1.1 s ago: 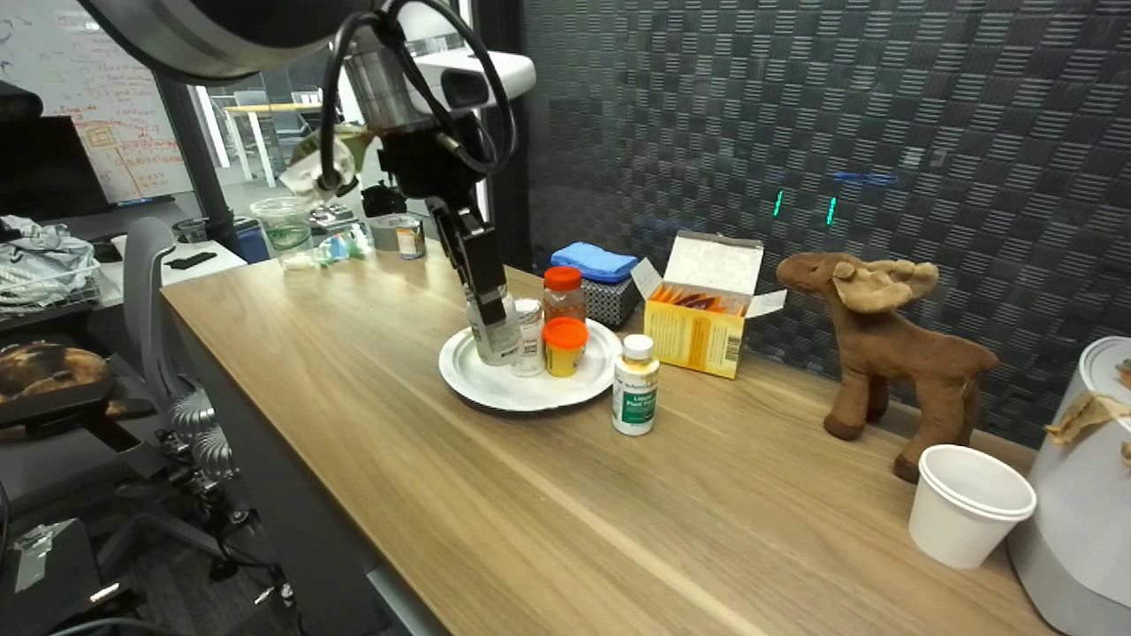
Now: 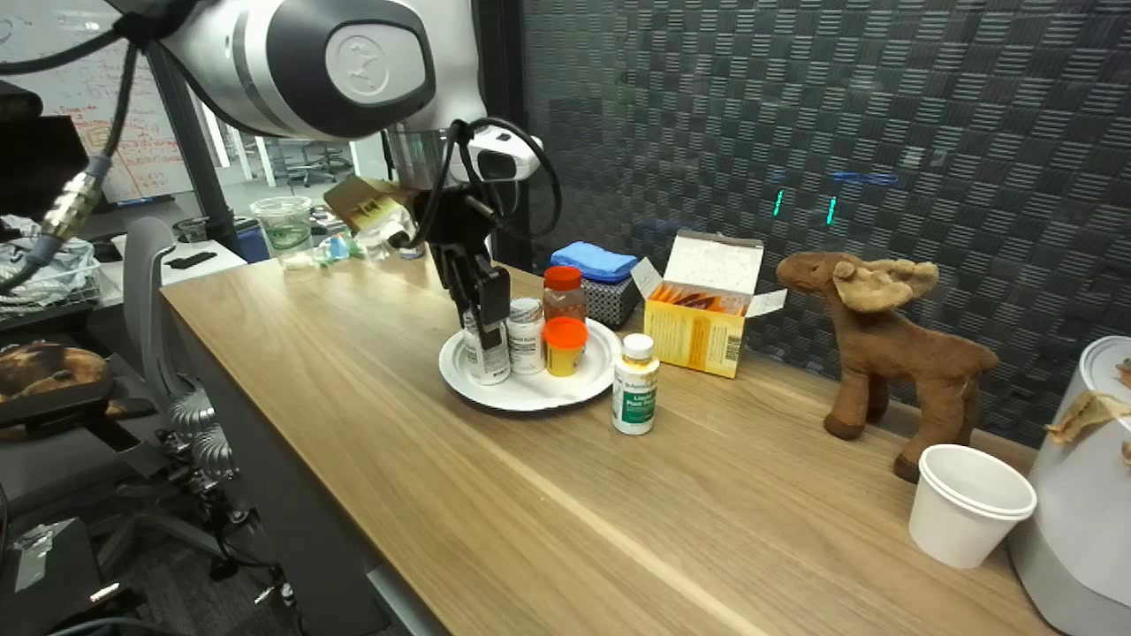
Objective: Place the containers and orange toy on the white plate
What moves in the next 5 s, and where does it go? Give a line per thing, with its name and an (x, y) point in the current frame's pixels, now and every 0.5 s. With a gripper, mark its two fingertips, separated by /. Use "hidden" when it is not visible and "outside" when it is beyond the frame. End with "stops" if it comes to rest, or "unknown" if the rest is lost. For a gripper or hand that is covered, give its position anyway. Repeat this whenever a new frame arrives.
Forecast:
white bottle with green label: (634, 385) (634, 385) (634, 385) (634, 385) (634, 385) (634, 385) (615, 366) (592, 343) (574, 345) (556, 349) (539, 353)
gripper: (491, 345)/(472, 328) (508, 333)/(474, 306) (589, 328)/(555, 296) (650, 365)/(618, 326) (667, 373)/(641, 328) (657, 376)/(645, 346) (650, 364)/(643, 348) (611, 319)/(605, 308) (543, 297)/(539, 289) (547, 322)/(543, 311) (549, 333)/(542, 319)

